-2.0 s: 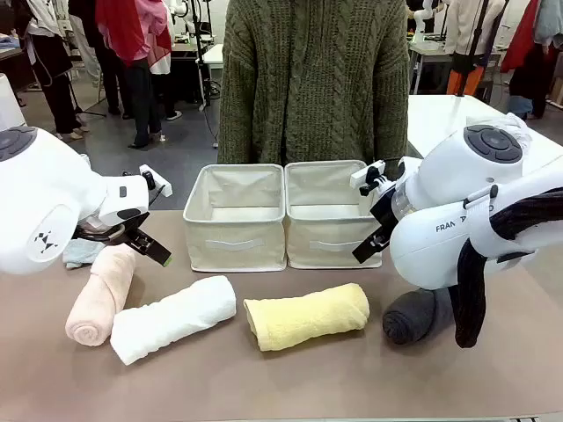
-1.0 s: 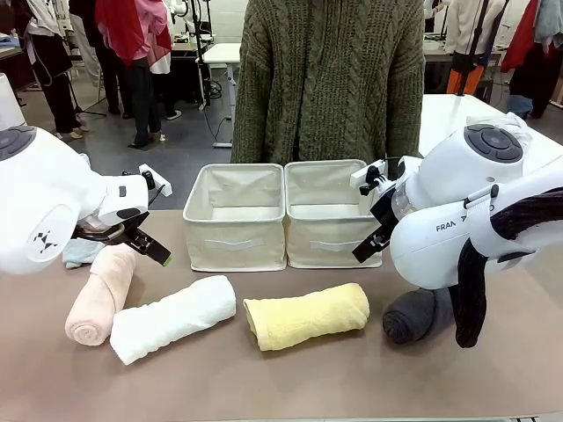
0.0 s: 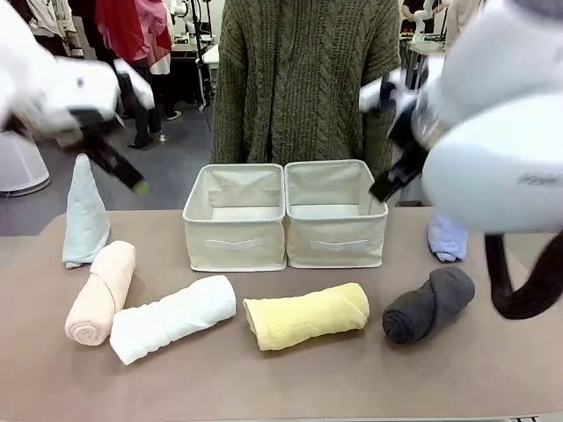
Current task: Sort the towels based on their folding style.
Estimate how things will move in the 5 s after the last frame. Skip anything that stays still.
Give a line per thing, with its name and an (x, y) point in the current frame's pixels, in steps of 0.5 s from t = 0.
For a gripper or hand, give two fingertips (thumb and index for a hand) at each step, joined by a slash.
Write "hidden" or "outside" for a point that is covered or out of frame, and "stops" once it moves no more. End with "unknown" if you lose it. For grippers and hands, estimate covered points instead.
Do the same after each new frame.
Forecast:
hand on the right: outside outside outside outside outside outside outside outside outside (406, 126)/(435, 144) (420, 173)/(463, 200)
robot's left gripper: (150, 203)/(121, 179) (113, 117)/(81, 84) (118, 133)/(89, 106) (63, 95)/(68, 97) outside outside outside outside stops
robot's right gripper: (411, 184)/(375, 209) (444, 92)/(393, 129) (444, 118)/(395, 152) (493, 88)/(469, 93) outside outside outside outside outside stops

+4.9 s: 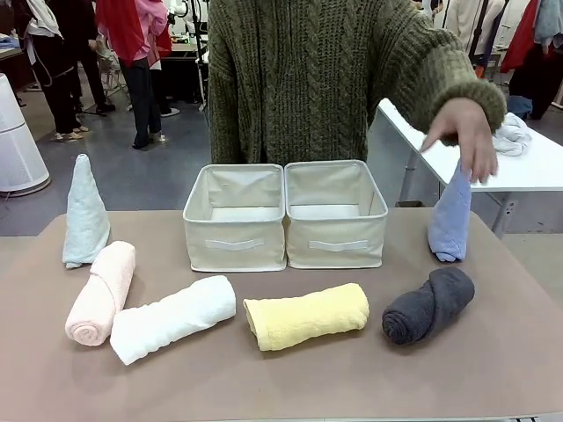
dark gray rolled towel: (428, 305) (428, 305) (430, 303) (415, 267) (375, 178) (342, 115) (329, 154) (325, 181) (326, 197) stops
hand on the left: outside outside outside outside outside outside outside outside (289, 164)/(281, 169) (282, 164)/(275, 170) (255, 167)/(249, 176)
hand on the right: (421, 150)/(465, 175) (417, 265)/(453, 302) (419, 278)/(450, 313) (408, 251)/(429, 283) (378, 164)/(383, 190) (350, 102)/(344, 123) (334, 138)/(328, 161) (325, 166)/(320, 190) (321, 186)/(318, 209) (326, 181)/(323, 202) (349, 149)/(349, 157)
robot's left gripper: outside outside outside outside (69, 154)/(39, 141) (88, 164)/(58, 153) (98, 166)/(66, 159) (99, 166)/(68, 159) (99, 173)/(66, 165) (99, 181)/(64, 173) (96, 179)/(72, 174)

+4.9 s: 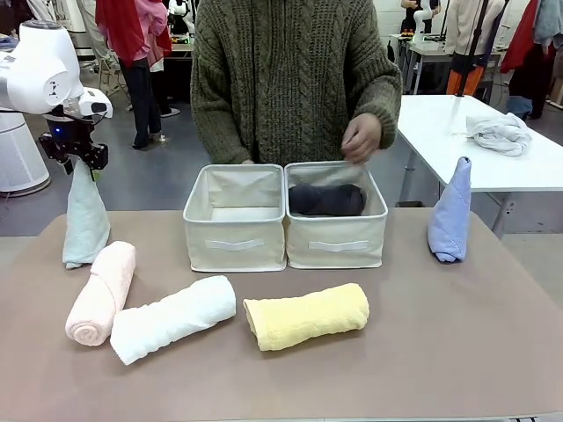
pink rolled towel: (101, 294) (101, 294) (101, 294) (101, 294) (101, 294) (101, 294) (101, 294) (100, 294) (84, 272) (139, 174) (234, 102)
pale teal triangle-folded towel: (85, 216) (84, 218) (65, 207) (35, 187) (7, 169) hidden hidden hidden hidden hidden hidden
hand on the left: (255, 167)/(249, 176) outside outside outside (163, 125)/(151, 140) (86, 196)/(55, 216) (112, 267)/(64, 292) (117, 287)/(70, 307) (102, 264)/(52, 276) (150, 169)/(118, 191) (237, 94)/(228, 119)
hand on the right: (344, 143)/(344, 151) (367, 172)/(370, 180) (378, 185)/(382, 194) (381, 189)/(383, 198) (383, 192)/(384, 200) (381, 190)/(384, 200) (377, 184)/(381, 193) (375, 182)/(379, 191) (376, 183)/(380, 191) (373, 175)/(378, 186) (367, 164)/(373, 176)
robot's left gripper: (87, 179)/(83, 178) (80, 178)/(79, 178) (79, 175)/(73, 174) (26, 116)/(20, 114) (7, 115)/(1, 112) outside outside outside outside outside outside

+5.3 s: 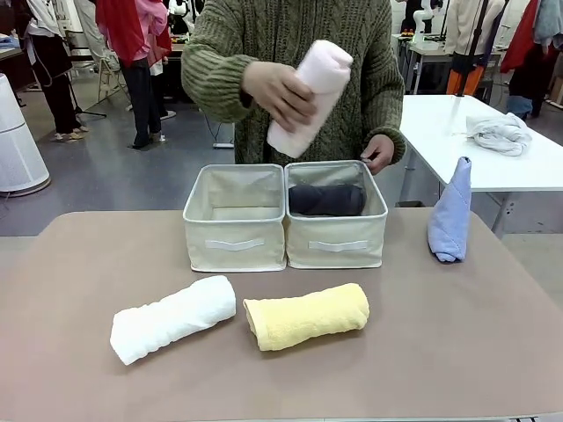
pink rolled towel: (310, 98) (341, 158) (329, 188) (329, 197) (330, 206) (330, 212) stops
pale teal triangle-folded towel: hidden (11, 156) (19, 156) (59, 152) (99, 148) (127, 147) (138, 150) (177, 155) (226, 164) (245, 184) (249, 203)
hand on the left: (308, 84)/(314, 98) (343, 145)/(350, 157) (333, 173)/(338, 191) (325, 189)/(334, 202) (318, 205)/(331, 214) (314, 213)/(330, 219) (315, 209)/(331, 216) (300, 174)/(309, 182) (275, 134)/(278, 143) outside outside
hand on the right: (362, 156)/(368, 168) (367, 162)/(369, 172) (362, 159)/(367, 171) (362, 160)/(367, 171) (362, 160)/(367, 172) (365, 166)/(371, 178) (374, 180)/(380, 192) outside outside outside outside
robot's left gripper: outside (15, 99)/(9, 96) (28, 104)/(23, 101) (86, 82)/(82, 79) (150, 97)/(151, 95) (143, 101)/(144, 99) (152, 108)/(154, 105) (202, 114)/(204, 111) (252, 130)/(254, 127) (266, 153)/(269, 149) (272, 184)/(275, 181)

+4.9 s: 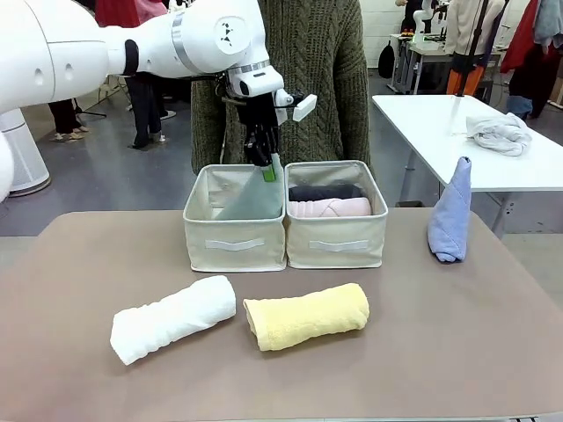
yellow rolled towel: (307, 316) (307, 316) (307, 316) (307, 316) (307, 316) (307, 316) (307, 316) (307, 316) (308, 311) (313, 260) (322, 179)
pale teal triangle-folded towel: (249, 201) (248, 207) (249, 211) stops
hand on the right: outside outside outside (395, 145)/(398, 158) (371, 170)/(377, 188) (332, 210)/(341, 236) (303, 252)/(312, 284) (302, 291)/(305, 321) (303, 301)/(302, 328) (312, 247)/(309, 272) (326, 164)/(320, 188)
robot's left gripper: (273, 179)/(275, 176) (267, 194)/(270, 191) (267, 209)/(269, 206) (263, 211)/(273, 200) (262, 204)/(273, 191) (196, 127)/(213, 112) (49, 158)/(77, 139) (51, 188)/(73, 170) (49, 187)/(71, 168) (49, 187)/(71, 168) (36, 171)/(62, 156)

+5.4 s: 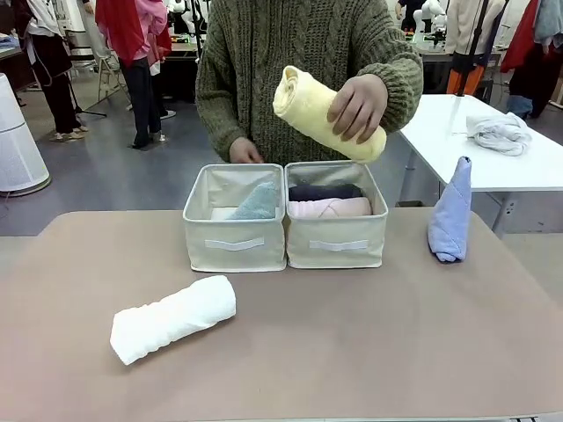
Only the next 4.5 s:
yellow rolled towel: (329, 115) (334, 137) (332, 180) (334, 213) (332, 224) (331, 229) stops
hand on the left: (263, 162)/(255, 167) (291, 149)/(295, 159) (291, 154)/(292, 163) (293, 156)/(295, 164) (293, 158)/(295, 166) (293, 158)/(295, 167) (292, 158)/(292, 167) (291, 159)/(286, 164) outside outside
hand on the right: (337, 98)/(330, 120) (341, 116)/(336, 137) (333, 161)/(329, 188) (325, 195)/(325, 220) (314, 208)/(319, 230) (309, 212)/(317, 234) (310, 204)/(316, 226) (323, 172)/(324, 194) (358, 168)/(368, 183) outside
robot's right gripper: outside outside outside outside outside outside/(541, 126) outside/(543, 124) (518, 145)/(477, 135) (498, 157)/(460, 141) (497, 161)/(458, 146)

